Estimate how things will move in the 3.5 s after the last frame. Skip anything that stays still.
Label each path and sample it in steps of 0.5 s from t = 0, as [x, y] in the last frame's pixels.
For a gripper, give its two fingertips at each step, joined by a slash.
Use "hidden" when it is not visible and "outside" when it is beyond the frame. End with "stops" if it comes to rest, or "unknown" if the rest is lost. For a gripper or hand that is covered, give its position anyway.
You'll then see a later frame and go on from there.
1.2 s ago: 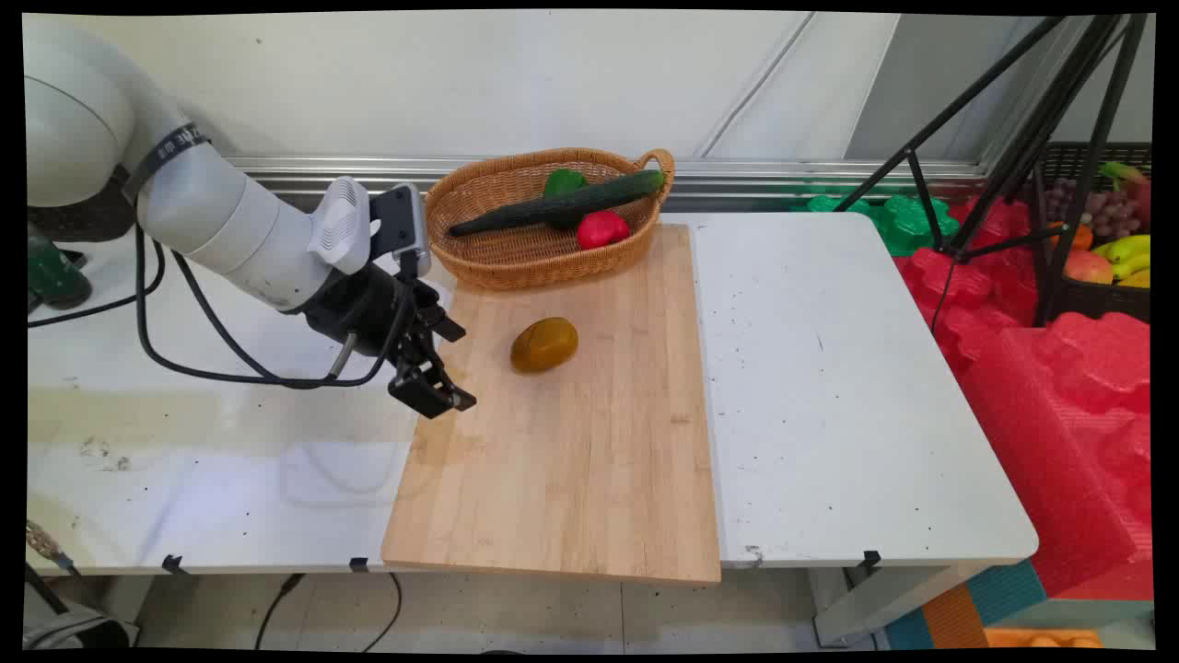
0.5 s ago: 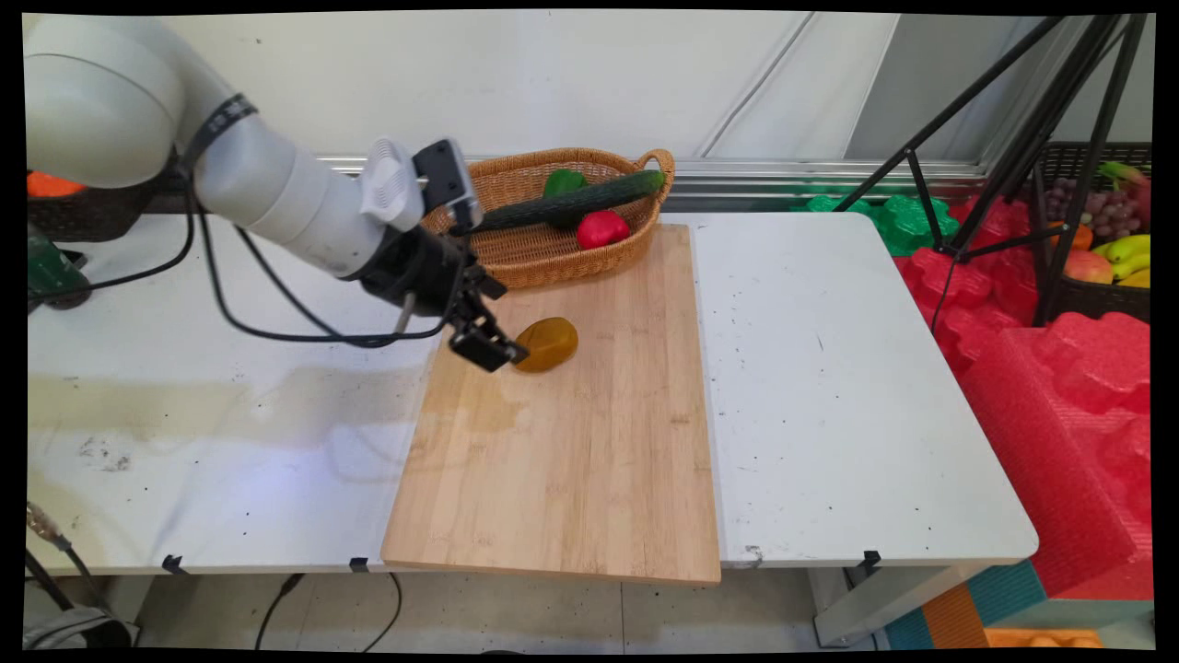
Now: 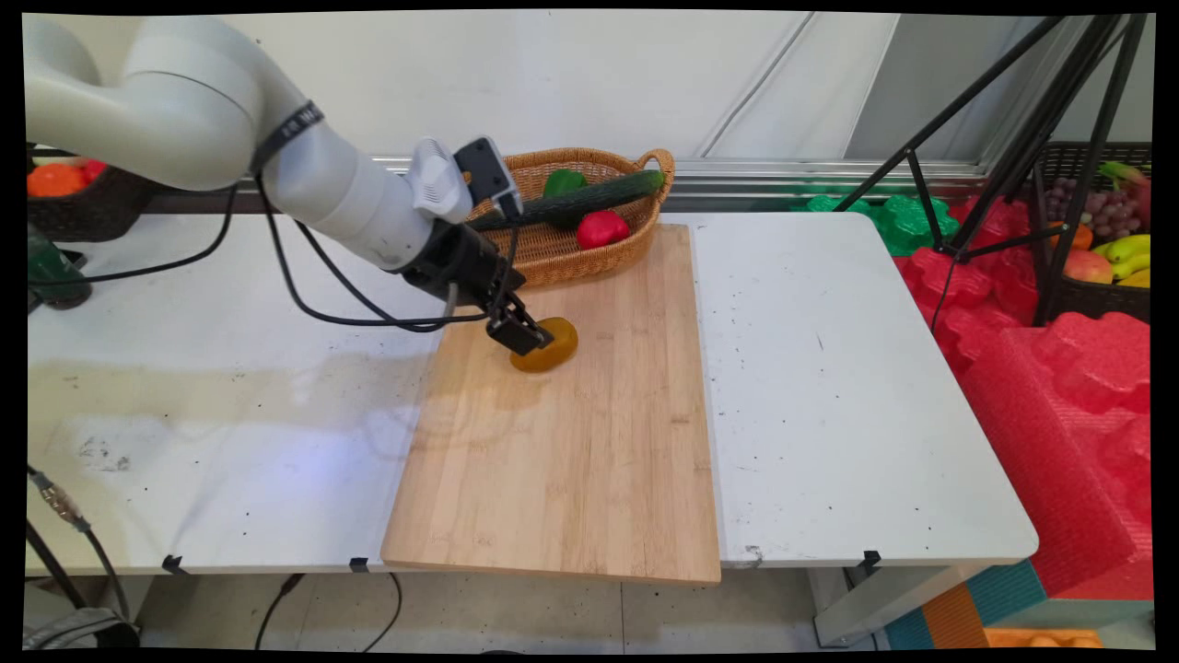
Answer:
brown kiwi fruit: [543, 344] [543, 344] [547, 346] [553, 336] [554, 276] [552, 209] [538, 188] [535, 209]
black robot gripper: [547, 341]/[521, 280] [557, 362]/[534, 308] [560, 367]/[544, 326] [563, 352]/[550, 317] [563, 293]/[550, 260] [561, 227]/[548, 194] [551, 201]/[536, 171] [545, 220]/[532, 192]

